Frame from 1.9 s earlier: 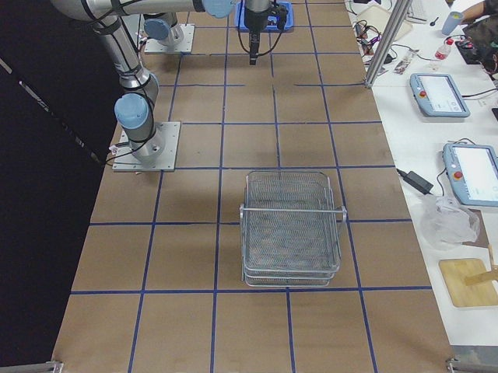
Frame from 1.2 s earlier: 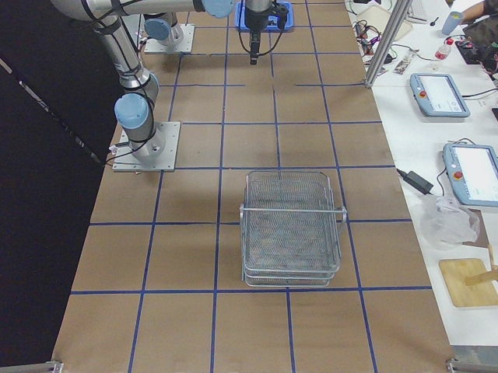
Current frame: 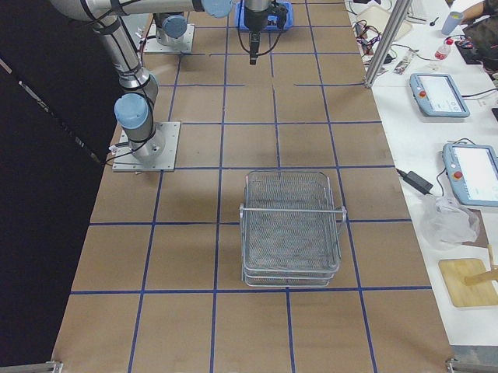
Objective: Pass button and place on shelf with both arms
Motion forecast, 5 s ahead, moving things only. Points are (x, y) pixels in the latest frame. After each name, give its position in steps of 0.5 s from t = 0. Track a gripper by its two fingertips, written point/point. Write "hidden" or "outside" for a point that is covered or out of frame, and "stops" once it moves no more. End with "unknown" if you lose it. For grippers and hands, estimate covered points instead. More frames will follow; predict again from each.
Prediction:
robot's left gripper: outside/(265, 6) (266, 12)/(265, 19) (265, 16)/(265, 23) (263, 20)/(263, 25) (263, 22)/(263, 25) (267, 16)/(266, 19) (275, 9)/(271, 11) (279, 12)/(273, 13) (270, 18)/(263, 18) (264, 19)/(256, 19) (268, 20)/(259, 21)
robot's right gripper: (253, 48)/(253, 64) (254, 48)/(253, 64) (254, 48)/(253, 64) (253, 48)/(252, 64) (253, 49)/(252, 64) (257, 48)/(252, 64) (265, 41)/(253, 58) (277, 38)/(260, 54) (289, 30)/(268, 42) (291, 21)/(268, 28) (282, 16)/(258, 21)

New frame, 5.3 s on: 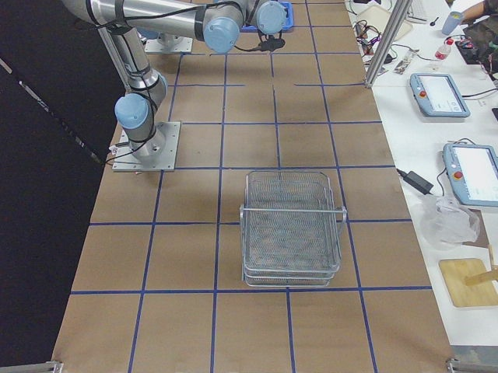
robot's right gripper: (277, 15)/(253, 20) (278, 14)/(254, 19) (281, 10)/(257, 15) (281, 13)/(258, 17) (278, 11)/(255, 15) (276, 11)/(258, 14) (273, 10)/(261, 12) stops

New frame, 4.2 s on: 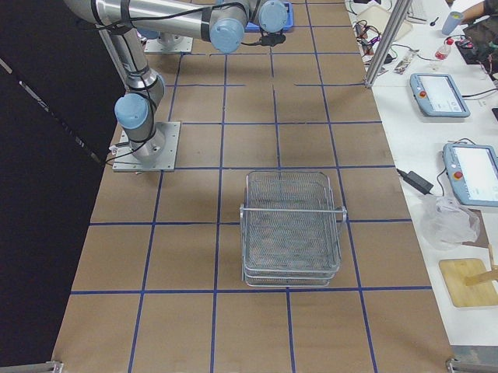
red push button: hidden hidden hidden hidden hidden hidden (277, 133) (289, 172) (286, 179) (282, 187) (280, 190)
robot's left gripper: (267, 21)/(259, 21) (267, 21)/(258, 21) (273, 17)/(252, 18) (276, 13)/(254, 16) (277, 2)/(260, 7) outside outside outside outside stops
robot's right gripper: (273, 10)/(262, 11) (273, 10)/(262, 11) (273, 10)/(262, 11) (274, 13)/(262, 15) (272, 42)/(262, 48) (272, 83)/(267, 92) (274, 121)/(271, 132) (287, 162)/(287, 173) (291, 173)/(291, 184) (289, 179)/(289, 190) (278, 171)/(277, 195)

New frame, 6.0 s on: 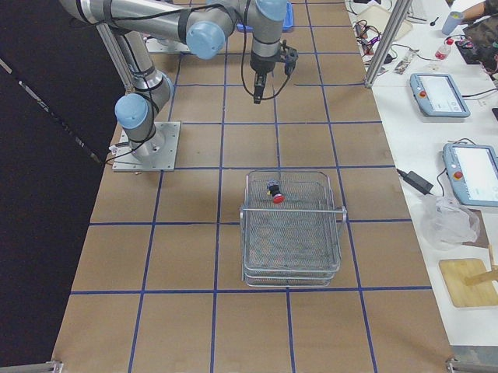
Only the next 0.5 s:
robot's right gripper: (260, 84)/(257, 103) (244, 56)/(242, 72)

